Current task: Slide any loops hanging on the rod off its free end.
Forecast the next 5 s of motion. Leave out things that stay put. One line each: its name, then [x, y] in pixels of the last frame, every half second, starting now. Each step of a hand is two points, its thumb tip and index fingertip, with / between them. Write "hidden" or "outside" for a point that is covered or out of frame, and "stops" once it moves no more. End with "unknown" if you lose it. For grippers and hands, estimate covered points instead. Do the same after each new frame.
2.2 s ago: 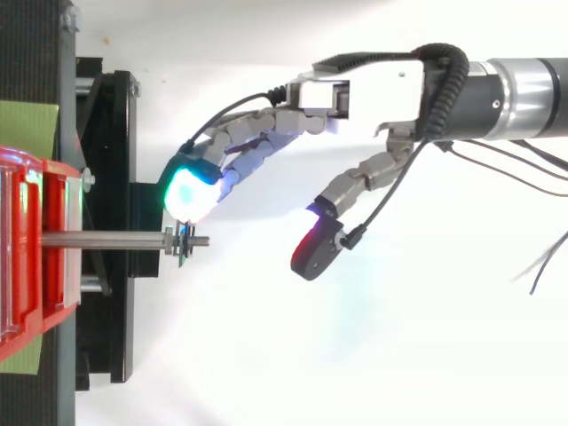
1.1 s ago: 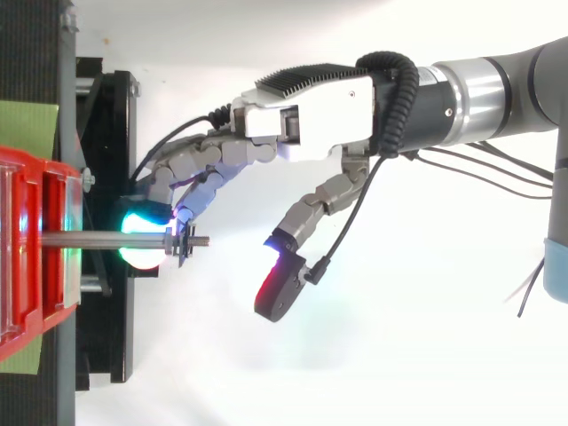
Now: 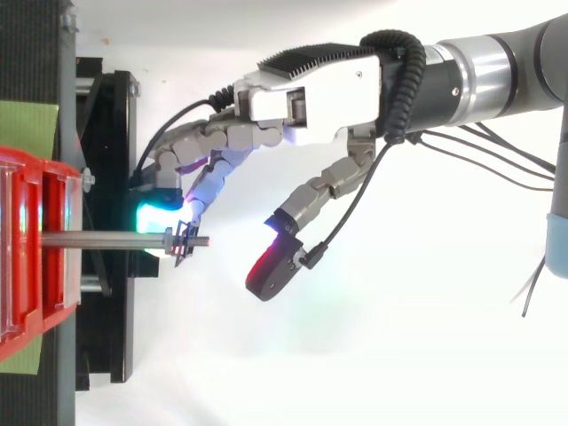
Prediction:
black rectangular loop: [180, 244] [180, 244] [207, 250] [218, 257] [249, 255] [309, 237] [351, 205] [366, 207] [371, 212] [375, 212] [380, 207]
black rectangular loop: [186, 241] [187, 241] [209, 250] [221, 256] [252, 253] [312, 235] [355, 203] [371, 204] [376, 208] [379, 207] [383, 204]
black rectangular loop: [193, 241] [194, 241] [212, 250] [223, 255] [254, 251] [315, 234] [359, 201] [374, 203] [379, 206] [381, 204] [384, 201]
five-fingered robot hand: [251, 294]/[163, 256] [226, 278]/[162, 262] [233, 288]/[194, 274] [249, 293]/[207, 278] [283, 292]/[239, 273] [344, 281]/[298, 256] [385, 261]/[350, 227] [401, 263]/[362, 223] [413, 263]/[370, 226] [414, 251]/[380, 227] [412, 246]/[382, 222]

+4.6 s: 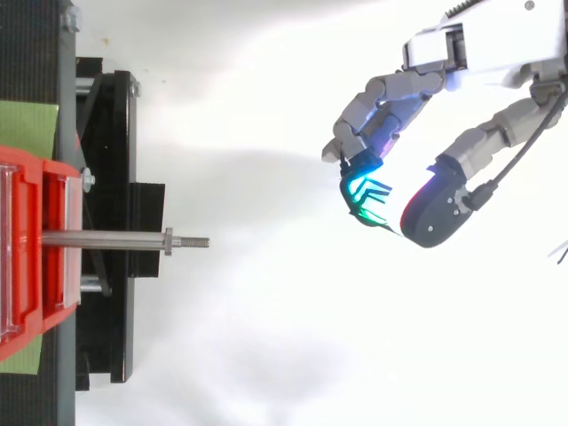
black rectangular loop: [376, 209] [381, 206] [383, 210] [380, 217] [376, 218] [376, 221] [380, 222] [378, 221] [373, 223] [374, 225] [376, 228]
black rectangular loop: [378, 204] [384, 204] [387, 207] [385, 212] [379, 213] [380, 215] [385, 216] [381, 216] [375, 217] [376, 218] [381, 221]
black rectangular loop: [380, 201] [385, 201] [389, 204] [386, 208] [380, 209] [382, 211] [387, 211] [383, 212] [376, 213] [378, 214] [383, 217]
five-fingered robot hand: [406, 240]/[382, 225] [414, 248]/[382, 221] [419, 255]/[382, 221] [416, 256]/[382, 226] [408, 251]/[380, 229] [410, 255]/[381, 230] [420, 263]/[381, 229] [415, 257]/[380, 231] [401, 247]/[379, 232] [405, 252]/[379, 232] [414, 260]/[379, 232]

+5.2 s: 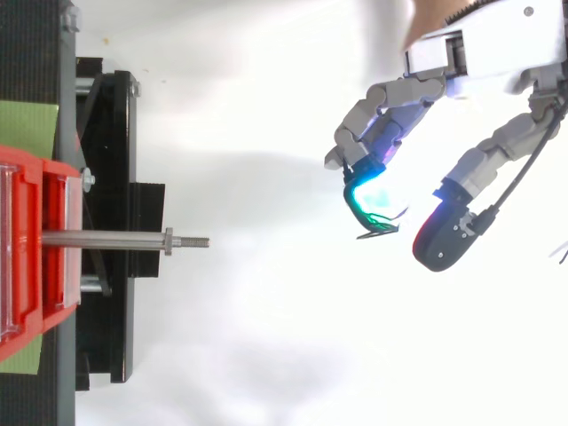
black rectangular loop: [379, 229] [375, 242] [327, 198] [319, 180] stops
black rectangular loop: [385, 222] [381, 225] [381, 228] [382, 229] [385, 229] [389, 228] [392, 231] [373, 245] [379, 253] stops
black rectangular loop: [387, 219] [382, 221] [381, 224] [382, 225] [385, 225] [390, 223] [395, 221] [394, 220] [386, 220] [408, 219] [450, 218]
five-fingered robot hand: [421, 264]/[379, 232] [414, 261]/[378, 232] [411, 264]/[378, 235] [411, 265]/[379, 236] [415, 267]/[381, 236] [420, 270]/[382, 237] [425, 271]/[383, 236] [431, 272]/[382, 232] [417, 262]/[382, 231] [438, 257]/[408, 230] [483, 256]/[450, 229]
human hand: [446, 69]/[422, 82] [415, 62]/[397, 81] [411, 53]/[396, 74] [412, 51]/[396, 68] outside outside outside outside outside outside outside

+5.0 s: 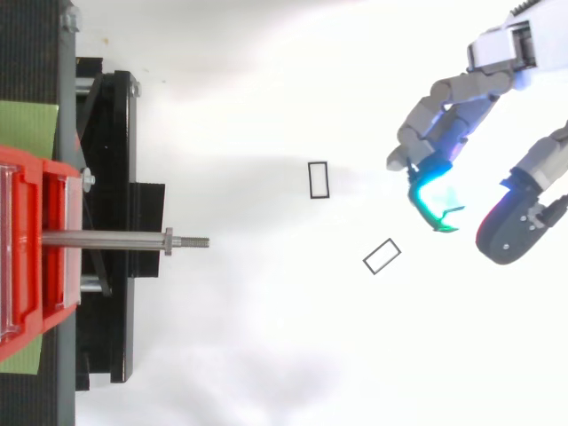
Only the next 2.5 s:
black rectangular loop: [450, 218] [473, 198] [453, 171] stops
five-fingered robot hand: [483, 256]/[450, 229] [508, 239]/[471, 209] [495, 219]/[448, 185] stops

